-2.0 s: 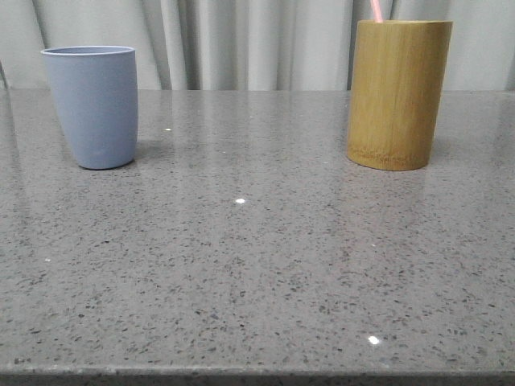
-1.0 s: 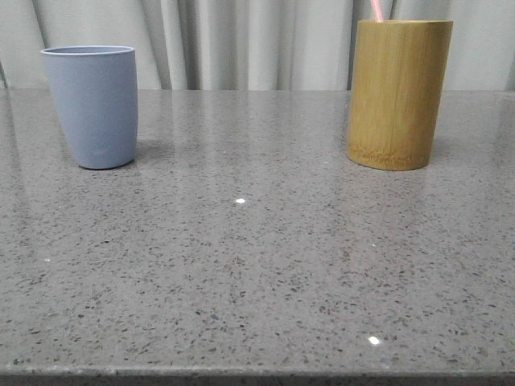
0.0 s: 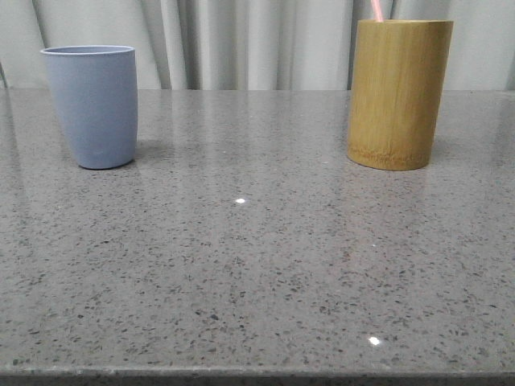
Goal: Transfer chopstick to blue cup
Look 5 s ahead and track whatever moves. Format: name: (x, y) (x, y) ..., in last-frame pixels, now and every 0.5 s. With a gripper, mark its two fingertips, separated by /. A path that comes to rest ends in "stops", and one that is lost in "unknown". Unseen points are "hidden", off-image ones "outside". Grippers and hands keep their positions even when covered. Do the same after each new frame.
blue plastic cup: (96, 105) (96, 105) (96, 105) (96, 105) (96, 105) (94, 102) (111, 87) (179, 76) (232, 97) (243, 101) (243, 101)
black robot gripper: outside outside outside outside (22, 37)/(74, 27) (36, 63)/(67, 53) (64, 72)/(78, 63) (136, 61)/(152, 50) (197, 81)/(219, 67) outside outside

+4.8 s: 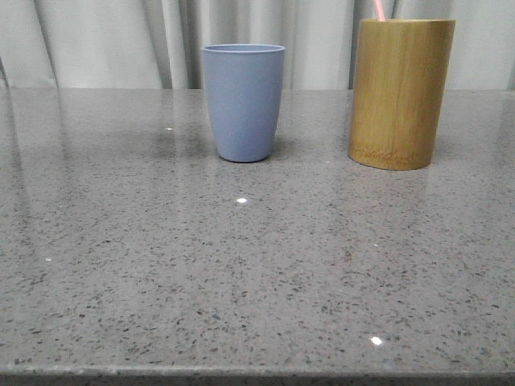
pink chopstick: (382, 32) (382, 32) (382, 32) (382, 32) (384, 27) (388, 13) hidden (243, 20) (240, 24) (234, 31) (228, 37)

